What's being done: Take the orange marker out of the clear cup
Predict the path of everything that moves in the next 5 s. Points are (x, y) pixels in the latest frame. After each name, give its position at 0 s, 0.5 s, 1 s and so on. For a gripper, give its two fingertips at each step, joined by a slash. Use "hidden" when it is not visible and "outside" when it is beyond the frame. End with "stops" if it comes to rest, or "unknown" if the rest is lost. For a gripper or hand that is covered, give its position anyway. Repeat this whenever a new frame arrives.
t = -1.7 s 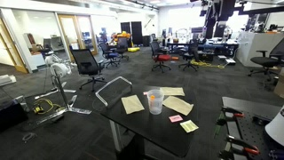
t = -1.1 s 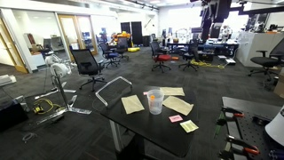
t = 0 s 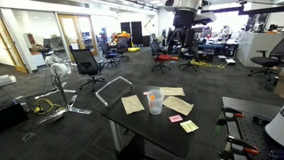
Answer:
gripper: (168, 54)/(179, 58) (165, 60)/(177, 65) (164, 61)/(177, 65) (155, 63)/(169, 68) (150, 67)/(166, 72) (153, 71)/(169, 74) (153, 71)/(169, 75) (153, 76)/(168, 80) (153, 81)/(163, 84) (151, 85)/(158, 87) (152, 87)/(159, 90)

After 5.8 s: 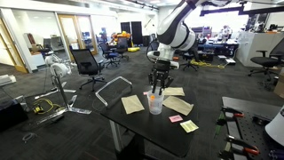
orange marker: (152, 103) (152, 103) (152, 103) (152, 103) (151, 102) (150, 102) (149, 98) (150, 89) (154, 77) (163, 69) (176, 64)
gripper: (153, 93)/(160, 95) (153, 94)/(159, 96) (151, 96)/(158, 98) (150, 98)/(157, 100) (149, 99)/(155, 101) (150, 100)/(153, 101) (149, 95)/(152, 96) (149, 87)/(152, 88) (153, 75)/(157, 76) (161, 63)/(165, 64) (174, 61)/(178, 61)

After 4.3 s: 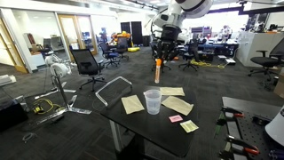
orange marker: (158, 71) (170, 66) (182, 69) (187, 80) (185, 91) (179, 101) (176, 107) (171, 113) (168, 119) (166, 124) (167, 127)
gripper: (157, 68)/(160, 69) (167, 61)/(171, 61) (181, 64)/(185, 64) (188, 77)/(192, 77) (179, 89)/(183, 89) (178, 100)/(181, 100) (174, 105)/(177, 106) (169, 110)/(172, 111) (165, 116)/(168, 118) (162, 119)/(166, 122) (158, 115)/(167, 122)

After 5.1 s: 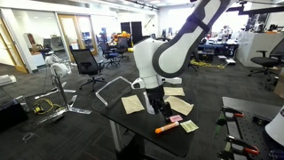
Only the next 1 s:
gripper: (157, 114)/(167, 122) (154, 102)/(166, 111) (156, 88)/(170, 96)

